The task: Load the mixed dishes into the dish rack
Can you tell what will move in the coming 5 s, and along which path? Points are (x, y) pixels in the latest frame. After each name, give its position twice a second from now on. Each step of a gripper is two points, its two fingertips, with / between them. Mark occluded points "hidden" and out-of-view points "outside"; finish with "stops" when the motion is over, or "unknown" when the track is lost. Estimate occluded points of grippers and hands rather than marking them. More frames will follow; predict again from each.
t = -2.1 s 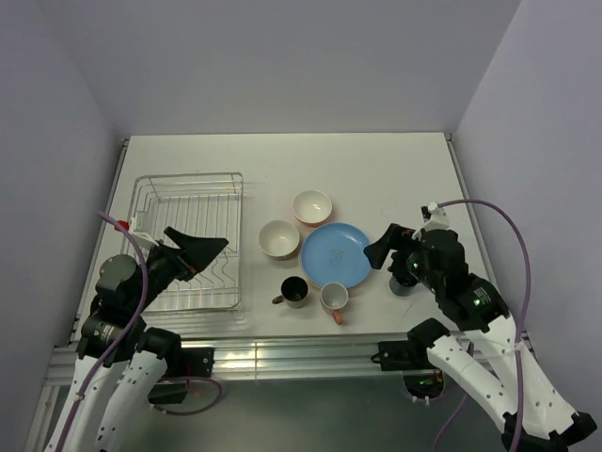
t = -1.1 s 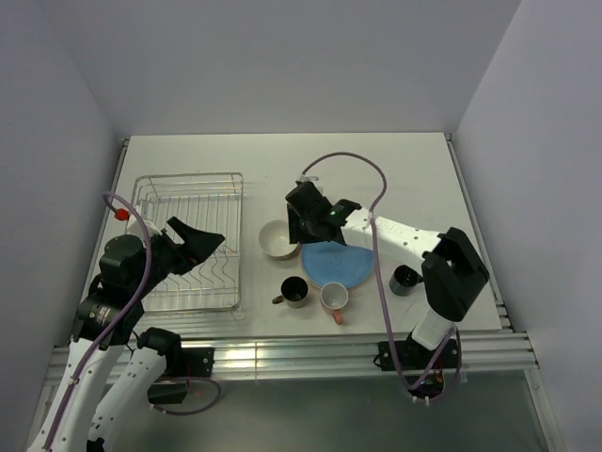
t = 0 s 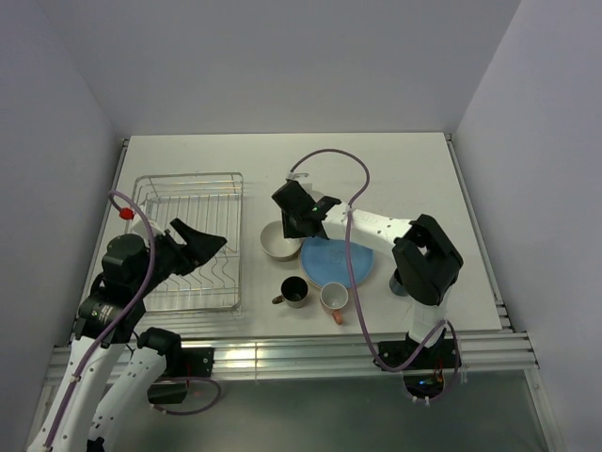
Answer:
beige bowl: (281, 240) (280, 241) (284, 231) (288, 223) (290, 224) (289, 226) (288, 228) (288, 227) (289, 229) (279, 228) (238, 213)
robot's left gripper: (208, 247)/(224, 238) (210, 249)/(226, 240) (216, 251)/(234, 240) (234, 239)/(250, 229) (259, 237)/(274, 226) (271, 235)/(289, 224) (274, 231)/(288, 221) (275, 230)/(285, 222) (275, 232)/(285, 223) (272, 232)/(284, 224) (235, 219)/(252, 210)
robot's right gripper: (290, 231)/(301, 229) (294, 233)/(302, 232) (295, 232)/(295, 232) (311, 213)/(311, 213) (307, 219)/(307, 219) (305, 222)/(305, 222) (304, 224)/(304, 224) (304, 222)/(304, 222) (300, 220)/(304, 219) (294, 214)/(306, 213) (323, 193)/(338, 193)

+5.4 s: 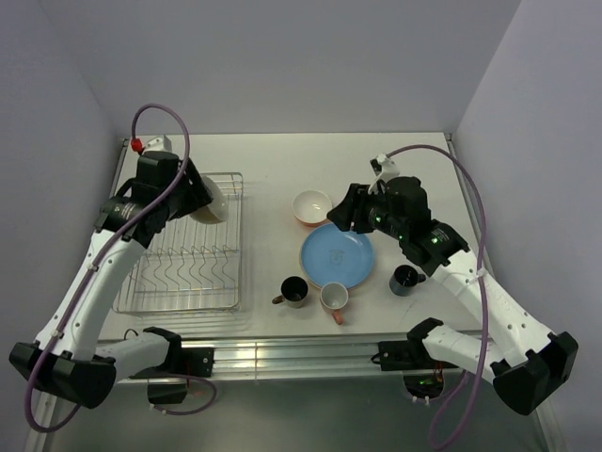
beige bowl: (208, 201) (172, 211) (166, 213) (160, 219) (158, 223) (156, 223) (155, 222) (166, 222) (181, 222) (173, 222) (160, 219)
robot's left gripper: (187, 203)/(209, 193) (152, 210)/(175, 202) (146, 208)/(166, 204) (140, 210)/(160, 209) (138, 220)/(156, 221) (136, 220)/(156, 221) (142, 217)/(167, 218) (153, 216)/(177, 217) (173, 218)/(201, 221) (161, 218)/(188, 218) (142, 218)/(168, 215)
robot's right gripper: (329, 213)/(344, 212) (329, 226)/(343, 224) (327, 241)/(341, 238) stops

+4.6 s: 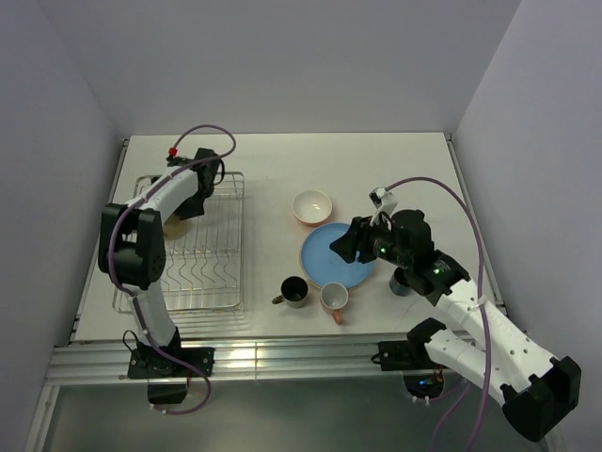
beige bowl: (170, 221) (159, 219) (158, 219) (158, 219) hidden hidden (155, 218) (155, 218) (155, 218) (155, 218) hidden
orange bowl with white interior: (311, 207) (311, 207) (311, 207) (311, 207) (310, 209) (308, 213) (307, 216) (305, 218) (305, 218) (299, 219) (254, 208)
robot's left gripper: (153, 219)/(180, 218) (142, 214)/(169, 210) (155, 192)/(186, 183) (210, 194)/(239, 188) (221, 204)/(249, 198) (256, 213)/(278, 205) (292, 225)/(313, 219) (295, 222)/(316, 216) (293, 220)/(310, 215) (291, 223)/(305, 218) (237, 210)/(257, 202)
robot's right gripper: (331, 244)/(344, 240) (328, 236)/(342, 235) (324, 199)/(338, 200) (326, 205)/(337, 206) (328, 203)/(328, 203) (326, 194)/(326, 194) (321, 209)/(321, 209) (316, 219)/(316, 219) (315, 218)/(315, 217) (307, 216)/(327, 215) (325, 209)/(352, 208)

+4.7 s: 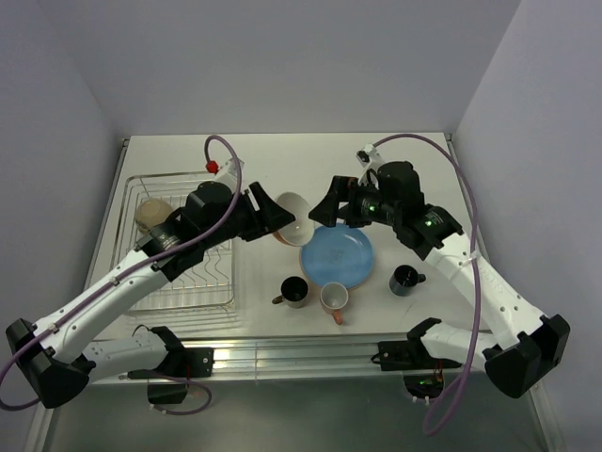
orange bowl with white interior: (293, 219) (225, 201) (196, 205) (186, 209) (216, 205) (261, 218) (291, 228) (296, 225) (309, 226) (312, 220) (314, 218)
robot's left gripper: (277, 222)/(293, 216) (203, 205)/(225, 196) (167, 203)/(167, 203) (158, 201)/(158, 201) (187, 196)/(187, 196) (249, 219)/(249, 219) (267, 220)/(267, 220) (259, 213)/(289, 214) (256, 212)/(288, 209) (285, 227)/(313, 216) (299, 228)/(319, 214)
robot's right gripper: (310, 214)/(335, 213) (331, 208)/(359, 207) (333, 215)/(361, 214) (331, 220)/(359, 219) (306, 230)/(328, 230) (285, 213)/(310, 211) (296, 216)/(318, 215) (307, 221)/(308, 221) (317, 227)/(318, 228) (311, 223)/(312, 223) (309, 223)/(309, 223)

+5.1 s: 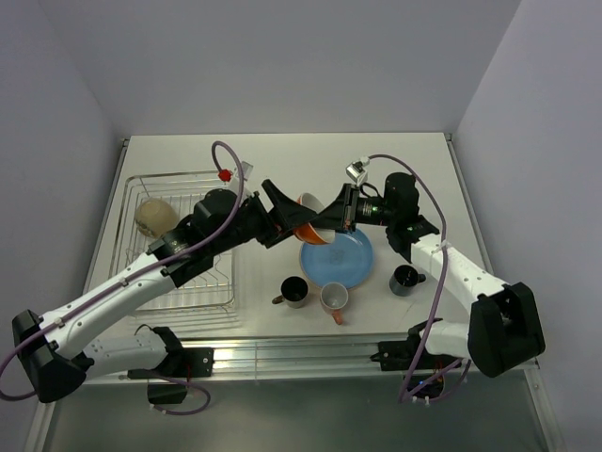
orange bowl with white interior: (314, 218) (316, 218) (319, 218) (313, 222) (269, 215) (223, 211) (186, 212) (180, 209) (182, 211) stops
robot's left gripper: (298, 227)/(315, 213) (300, 226)/(315, 214) (303, 226)/(317, 214) (301, 230)/(315, 218) (264, 225)/(280, 213) (206, 213)/(230, 200) (167, 216)/(193, 206) (170, 206)/(195, 199) (174, 211)/(197, 207) (176, 209)/(199, 206) (171, 210)/(202, 206)
robot's right gripper: (309, 222)/(309, 222) (311, 221)/(312, 222) (312, 216)/(316, 219) (310, 215)/(320, 220) (316, 211)/(328, 216) (324, 212)/(337, 218) (324, 218)/(338, 224) (324, 219)/(339, 224) (326, 221)/(341, 226) (327, 225)/(342, 229) (329, 226)/(344, 230)

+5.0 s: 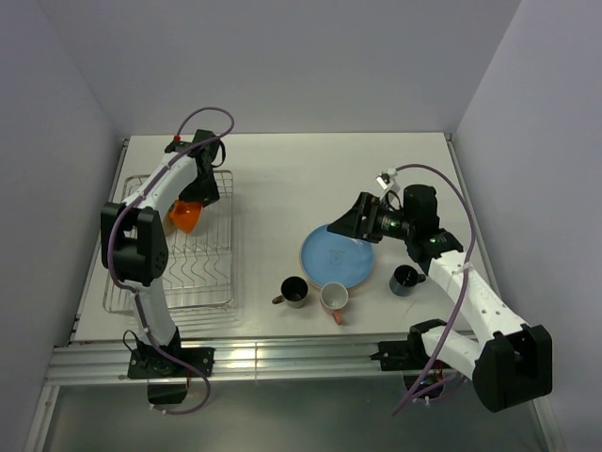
orange bowl with white interior: (185, 215) (199, 217) stops
brown metallic mug: (293, 292) (293, 292) (293, 292) (293, 292) (294, 292) (298, 282) (312, 234) (310, 242) (314, 241) stops
robot's left gripper: (171, 210)/(202, 206) (174, 201)/(207, 194) (181, 194)/(215, 182) (214, 232)/(242, 219) (215, 240)/(241, 228) (219, 241)/(244, 229) (263, 244)/(279, 238) (289, 250)/(298, 248) (299, 253)/(306, 254) (299, 248)/(305, 249) (302, 245)/(306, 246)
robot's right gripper: (329, 226)/(344, 230) (332, 228)/(349, 232) (327, 247)/(351, 247) (309, 268)/(329, 262) (303, 286)/(315, 281) (306, 278)/(306, 278) (323, 231)/(323, 231) (317, 235)/(317, 235) stops

